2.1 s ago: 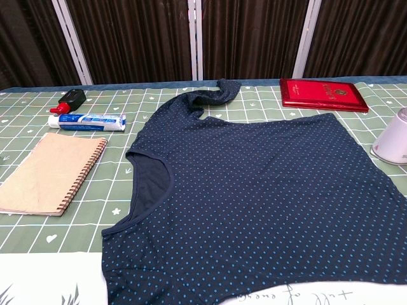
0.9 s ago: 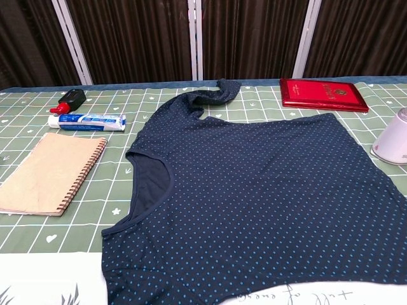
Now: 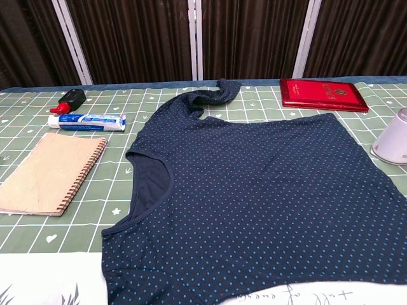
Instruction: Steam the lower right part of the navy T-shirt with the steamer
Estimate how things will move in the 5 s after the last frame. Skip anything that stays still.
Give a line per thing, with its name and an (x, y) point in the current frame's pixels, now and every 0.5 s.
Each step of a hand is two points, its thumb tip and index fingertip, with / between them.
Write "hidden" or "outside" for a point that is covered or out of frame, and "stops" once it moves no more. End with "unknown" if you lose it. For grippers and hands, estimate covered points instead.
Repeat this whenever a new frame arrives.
white handheld steamer: (396, 139) (396, 139) (396, 138) (397, 125) (383, 91) (301, 119) (245, 184) (249, 200) (287, 190) (318, 186) (283, 223)
silver and black robot hand: outside outside outside outside (393, 65)/(404, 95) (301, 89)/(321, 118) (246, 153)/(271, 175) (248, 168)/(275, 188) (284, 161)/(312, 180) (313, 156)/(344, 176) (279, 189)/(314, 206)

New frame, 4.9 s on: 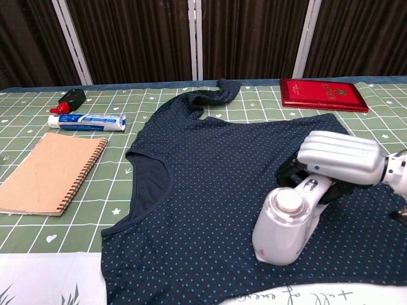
white handheld steamer: (290, 218) (258, 243) (295, 212) (335, 187) (300, 213) (269, 238) (328, 200) (349, 182) (305, 208) (307, 181) (354, 123)
silver and black robot hand: (286, 185)/(320, 201) (254, 206)/(291, 224) (292, 178)/(325, 199) (330, 154)/(361, 179) (298, 178)/(332, 200) (267, 201)/(303, 220) (327, 165)/(360, 191) (348, 151)/(377, 177) (306, 174)/(337, 199) (309, 148)/(335, 174) (336, 105)/(355, 135)

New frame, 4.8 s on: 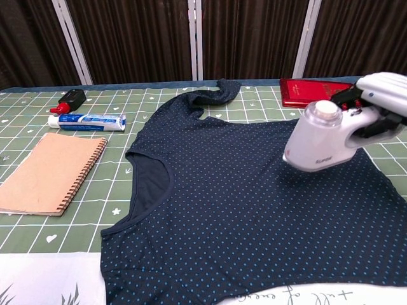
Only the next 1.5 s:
white handheld steamer: (331, 135) (388, 105) (394, 126) (394, 137)
silver and black robot hand: (336, 105)/(355, 135) outside outside (398, 94)/(406, 118)

